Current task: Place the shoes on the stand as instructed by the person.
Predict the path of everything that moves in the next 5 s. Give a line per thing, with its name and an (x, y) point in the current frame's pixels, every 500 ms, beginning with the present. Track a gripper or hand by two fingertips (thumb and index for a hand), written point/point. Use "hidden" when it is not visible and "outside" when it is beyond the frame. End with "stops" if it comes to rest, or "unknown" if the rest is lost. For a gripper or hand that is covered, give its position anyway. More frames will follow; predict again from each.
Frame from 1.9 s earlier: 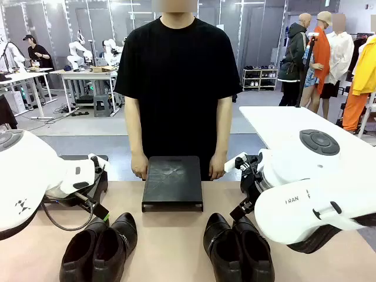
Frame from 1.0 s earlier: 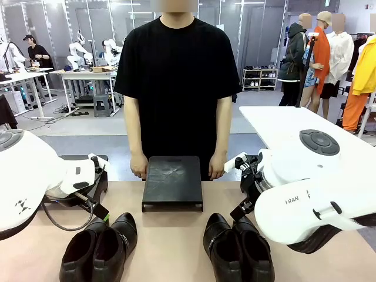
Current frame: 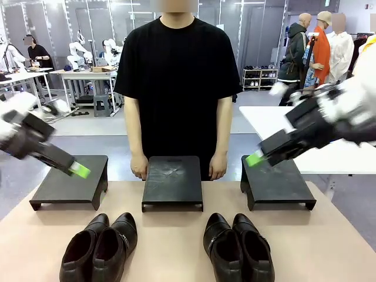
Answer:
hand on the left: (146, 175)/(144, 179) (147, 174)/(145, 179) (148, 174)/(146, 178) (149, 172)/(147, 177) (147, 175)/(145, 179) (142, 178)/(139, 184) (137, 178)/(133, 184) (142, 178)/(138, 184) (151, 175)/(148, 181) (157, 172)/(154, 178) (155, 172)/(152, 177)
hand on the right: (210, 175)/(212, 179) (211, 175)/(214, 180) (213, 176)/(216, 180) (214, 176)/(217, 180) (210, 173)/(212, 178) (242, 88)/(253, 90) (231, 136)/(246, 145) (230, 133)/(248, 143) (233, 131)/(250, 143) (236, 129)/(252, 142) (237, 129)/(253, 142)
robot's left gripper: (87, 176)/(76, 173) outside outside outside outside stops
robot's right gripper: (268, 165)/(249, 163) (347, 162)/(349, 141) outside outside outside outside outside outside (350, 181)/(329, 156) (297, 209)/(265, 192) (273, 229)/(241, 218)

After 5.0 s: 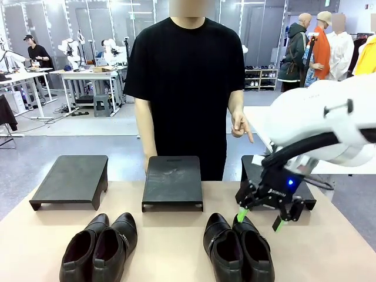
pair of black leather shoes: (240, 249) (240, 249) (240, 249) (240, 249) (243, 241) (251, 220) (258, 199) (271, 178) (287, 157) (286, 155) (281, 158)
hand on the right: (237, 129)/(253, 142) (237, 129)/(253, 142) (236, 129)/(251, 143) (235, 129)/(251, 143) (235, 129)/(251, 142) (235, 127)/(251, 142) (236, 126)/(250, 141) (234, 122)/(249, 137) (230, 117)/(246, 132) stops
robot's right gripper: (273, 229)/(241, 218) (264, 245)/(231, 239) (257, 251)/(225, 248) (241, 260)/(233, 259) (238, 261)/(238, 261) (240, 256)/(238, 256) (252, 218)/(250, 218) (283, 172)/(280, 172) (296, 160)/(294, 160) (289, 163)/(287, 163) (283, 166)/(281, 166)

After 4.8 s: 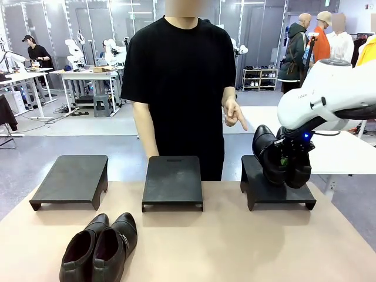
pair of black leather shoes: (282, 156) (280, 160) (277, 163) (277, 169) stops
hand on the left: (159, 173)/(155, 179) (158, 172)/(154, 178) (157, 172)/(153, 178) (156, 172)/(152, 178) (156, 172)/(152, 178) (157, 171)/(153, 177) (159, 169)/(155, 175) (161, 168)/(157, 173) (165, 166)/(162, 171) (174, 164)/(171, 170) (160, 159)/(157, 165)
hand on the right: (230, 115)/(247, 130) (230, 117)/(246, 132) (230, 120)/(246, 133) (230, 121)/(247, 135) (231, 123)/(246, 137) (227, 137)/(237, 146) (225, 157)/(229, 161) (227, 165)/(231, 168) (237, 163)/(241, 166) (233, 168)/(237, 171) (220, 173)/(223, 177)
robot's right gripper: (285, 164)/(283, 164) (282, 168)/(280, 168) (281, 170)/(279, 170) (289, 168)/(271, 166) (292, 163)/(269, 161) (294, 161)/(270, 159) (294, 162)/(270, 159) (294, 161)/(270, 159) (308, 157)/(283, 149) (356, 189)/(343, 167) outside

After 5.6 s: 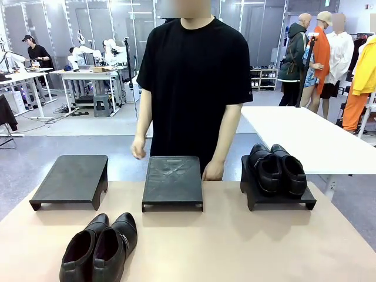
hand on the left: (145, 154)/(140, 159) (106, 59)/(98, 58) (110, 137)/(94, 146) (114, 138)/(96, 148) (117, 138)/(98, 149) (120, 137)/(99, 147) (122, 134)/(99, 144) (122, 133)/(99, 142) stops
hand on the right: (203, 179)/(206, 184) (201, 179)/(204, 184) (197, 176)/(199, 181) (198, 176)/(201, 181) (200, 177)/(202, 181) (204, 177)/(207, 181) (209, 177)/(212, 181) (211, 177)/(214, 181) stops
robot's left gripper: outside outside outside outside outside (38, 151)/(24, 167) (72, 204)/(45, 210) (92, 226)/(62, 231) (104, 228)/(75, 233) (111, 239)/(82, 242) (107, 250)/(91, 251)

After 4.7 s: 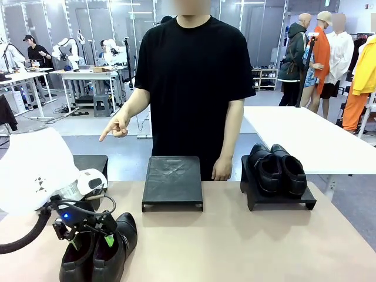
pair of black leather shoes: (98, 249) (99, 249) (99, 249) (91, 227) (54, 186) (18, 170) (22, 166) (35, 163) (49, 160) (56, 162) (61, 165)
hand on the left: (123, 132)/(100, 141) (123, 132)/(99, 141) (123, 132)/(99, 141) (123, 132)/(99, 140) (124, 131)/(99, 140) (124, 130)/(100, 139) (125, 129)/(100, 138) (125, 129)/(100, 137) (125, 128)/(100, 137) (125, 126)/(100, 135) (125, 123)/(100, 132)
robot's left gripper: (111, 244)/(82, 246) (102, 255)/(98, 255) (101, 256)/(97, 256) (102, 241)/(99, 241) (54, 185)/(50, 185) (7, 179)/(4, 179) (11, 178)/(8, 178) (15, 181)/(12, 181) (46, 164)/(43, 164) (60, 163)/(57, 163) (60, 167)/(58, 167)

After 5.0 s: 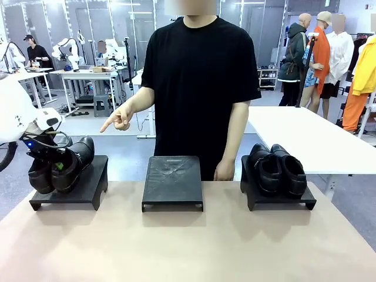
pair of black leather shoes: (61, 165) (63, 167) (65, 169) stops
hand on the left: (125, 123)/(100, 132) (125, 124)/(100, 132) (125, 125)/(100, 133) (125, 125)/(100, 133) (127, 125)/(103, 133) (137, 136)/(119, 142) (149, 148)/(139, 153) (160, 159)/(154, 164) (158, 162)/(152, 167) (159, 164)/(154, 170) (161, 165)/(156, 171)
hand on the right: (214, 179)/(218, 183) (214, 179)/(218, 183) (214, 179)/(218, 183) (215, 179)/(218, 183) (215, 179)/(219, 184) (217, 179)/(220, 184) (218, 179)/(222, 184) (219, 179)/(223, 184) (222, 179)/(225, 183) (224, 179)/(227, 183) (227, 178)/(230, 181)
robot's left gripper: (60, 167)/(58, 167) (64, 171)/(62, 171) (66, 172)/(64, 172) (74, 167)/(54, 167) (75, 162)/(53, 162) (75, 161)/(53, 161) (75, 161)/(53, 161) (75, 161)/(53, 161) (74, 154)/(52, 156) (10, 156)/outside outside

